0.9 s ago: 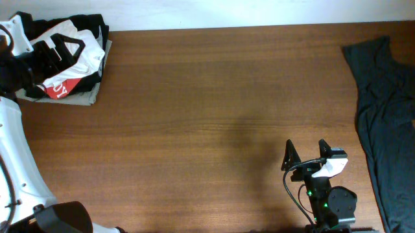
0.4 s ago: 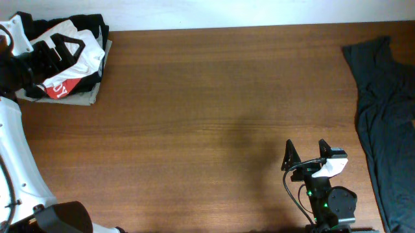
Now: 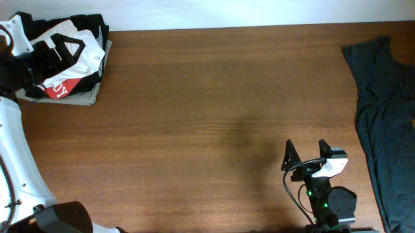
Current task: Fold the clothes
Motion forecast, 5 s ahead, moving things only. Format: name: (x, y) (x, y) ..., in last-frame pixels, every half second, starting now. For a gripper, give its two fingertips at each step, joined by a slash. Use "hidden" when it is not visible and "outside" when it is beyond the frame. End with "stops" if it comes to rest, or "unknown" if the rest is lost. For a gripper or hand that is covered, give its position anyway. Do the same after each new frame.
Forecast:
robot's left gripper: (58, 59)/(83, 44) (58, 59)/(83, 44) (58, 59)/(83, 44) (59, 59)/(83, 44) (88, 111)/(125, 105) (112, 135)/(145, 137) (106, 145)/(141, 147) (90, 153)/(125, 146) (89, 153)/(124, 146) stops

